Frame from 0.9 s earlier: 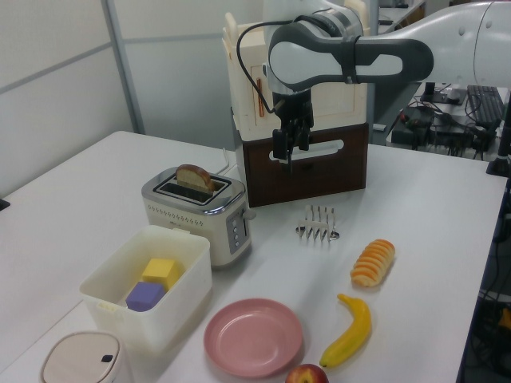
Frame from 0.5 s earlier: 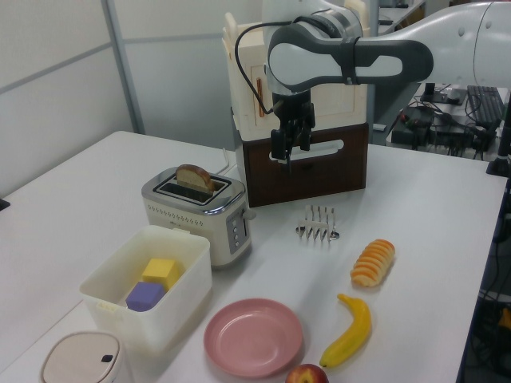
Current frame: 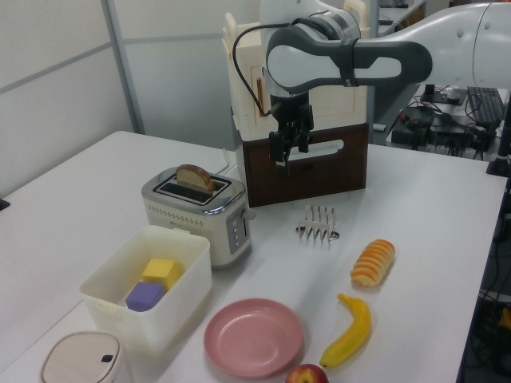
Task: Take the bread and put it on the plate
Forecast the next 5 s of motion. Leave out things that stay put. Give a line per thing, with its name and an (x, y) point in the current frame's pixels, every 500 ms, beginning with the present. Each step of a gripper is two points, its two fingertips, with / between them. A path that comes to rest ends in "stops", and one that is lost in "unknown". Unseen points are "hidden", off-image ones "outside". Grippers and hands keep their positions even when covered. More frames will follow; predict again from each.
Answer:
slice of bread: (196, 189) (196, 189) (196, 189) (196, 189) (196, 189) (196, 190) (195, 187) (190, 163) (192, 137) (224, 170) (251, 209)
gripper: (303, 152)/(285, 173) (289, 154)/(271, 173) (260, 154)/(238, 171) (230, 162)/(205, 177) (212, 162)/(186, 175) (202, 174)/(187, 181) (197, 175)/(194, 176) (190, 148)/(187, 149) (194, 117)/(190, 117) (220, 146)/(216, 147) (238, 190)/(236, 192)

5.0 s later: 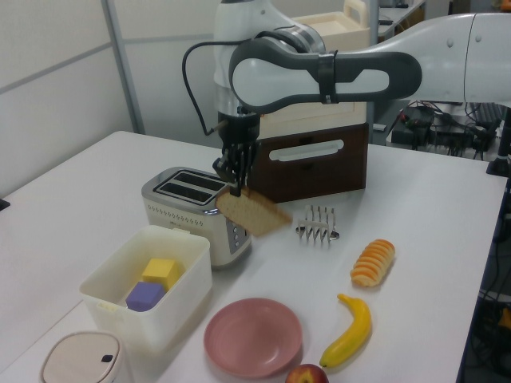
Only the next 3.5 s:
slice of bread: (252, 211) (258, 252) (261, 287) (257, 317) (243, 332) (233, 346) stops
gripper: (239, 192)/(236, 194) (242, 229)/(240, 232) (241, 266)/(240, 269) (240, 297)/(238, 301) (244, 284)/(231, 309) (243, 239)/(224, 266) (268, 174)/(247, 196) (304, 149)/(282, 169)

